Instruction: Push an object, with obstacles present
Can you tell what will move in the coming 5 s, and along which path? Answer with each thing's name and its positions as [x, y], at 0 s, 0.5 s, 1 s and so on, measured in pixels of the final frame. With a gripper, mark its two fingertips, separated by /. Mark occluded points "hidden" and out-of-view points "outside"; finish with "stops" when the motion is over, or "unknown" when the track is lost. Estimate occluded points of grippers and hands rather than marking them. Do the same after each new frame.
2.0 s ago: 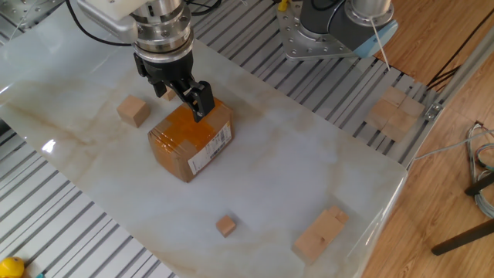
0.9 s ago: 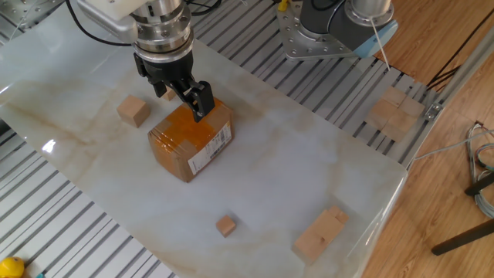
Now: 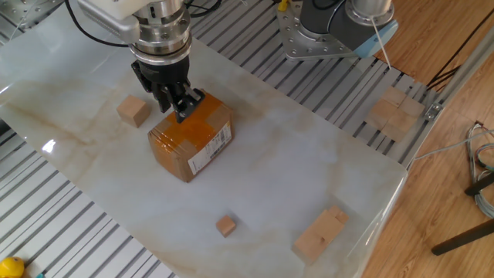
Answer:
gripper: [174, 114]/[173, 113] [171, 117]/[170, 116] [174, 120]/[173, 119] [177, 124]/[177, 123] [178, 127]/[177, 126] [174, 127]/[173, 127] [172, 130]/[171, 129] [172, 127]/[171, 127] [174, 126]/[173, 126] [173, 122]/[173, 122] [168, 111]/[168, 111]

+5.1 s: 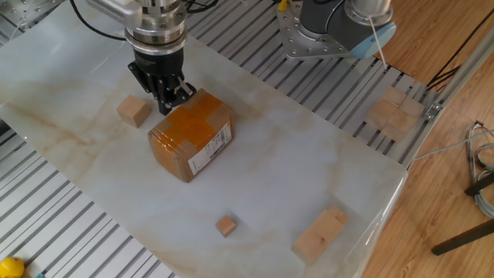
gripper: [166, 110]/[166, 110] [153, 97]/[153, 97] [144, 81]/[144, 80] [144, 80]/[144, 80] [136, 67]/[136, 67] [133, 59]/[132, 58] [134, 60]/[134, 60] [135, 64]/[134, 64] stops

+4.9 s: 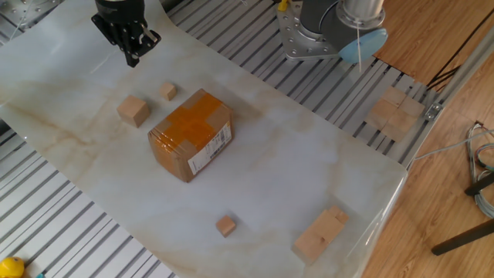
gripper: [134, 64]/[134, 63] [137, 66]/[136, 66] [140, 70]/[139, 70] [144, 74]/[144, 73] [144, 73]/[143, 73] [134, 73]/[133, 73] [135, 71]/[134, 71] [130, 84]/[130, 84] [133, 93]/[132, 93] [137, 94]/[136, 94] [137, 94]/[137, 94]

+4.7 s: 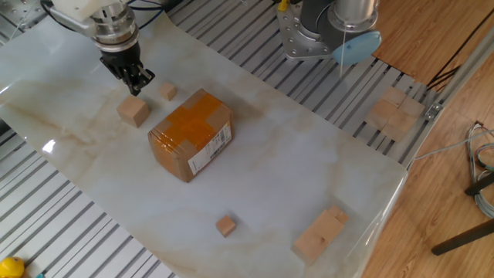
large wooden cube: [134, 111] [134, 111] [134, 111] [134, 111] [133, 112] [130, 115] [127, 123] [123, 137] [123, 139] stops
gripper: [136, 93]/[136, 93] [138, 93]/[137, 93] [138, 93]/[138, 93] [139, 93]/[139, 93] [139, 95]/[139, 95] [137, 102]/[136, 101] [132, 110]/[132, 110] [133, 121]/[132, 121] stops

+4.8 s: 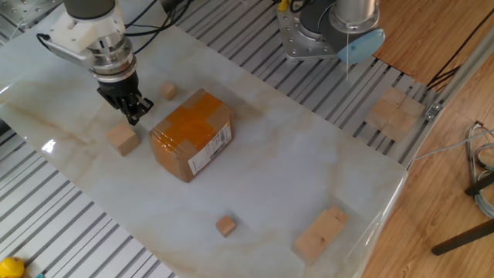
large wooden cube: [123, 139] [118, 145] [114, 151] [111, 156] [107, 162] stops
gripper: [135, 123]/[134, 123] [129, 129]/[129, 129] [124, 136]/[124, 136] [123, 138]/[122, 138] [119, 145]/[119, 144] [117, 151]/[117, 150] [116, 136]/[116, 136] [110, 131]/[110, 131] [102, 136]/[102, 136] [97, 145]/[97, 144] [96, 150]/[95, 150]

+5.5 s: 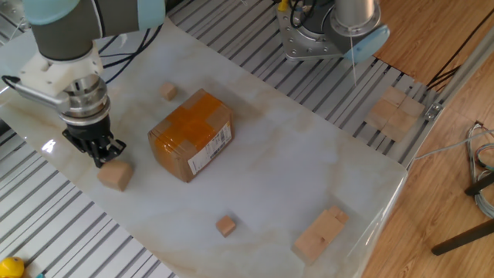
large wooden cube: [116, 175] [122, 179] [123, 179] [123, 179] [124, 180] [131, 185] [136, 189] [138, 192] [139, 192] [144, 197] [159, 207]
gripper: [102, 165]/[101, 165] [108, 170]/[108, 169] [106, 166]/[105, 165] [106, 165]/[106, 165] [116, 167]/[116, 166] [127, 172]/[127, 172] [131, 173]/[130, 173] [128, 173]/[127, 173] [126, 173]/[125, 173] [137, 186]/[136, 186] [150, 195]/[149, 195]

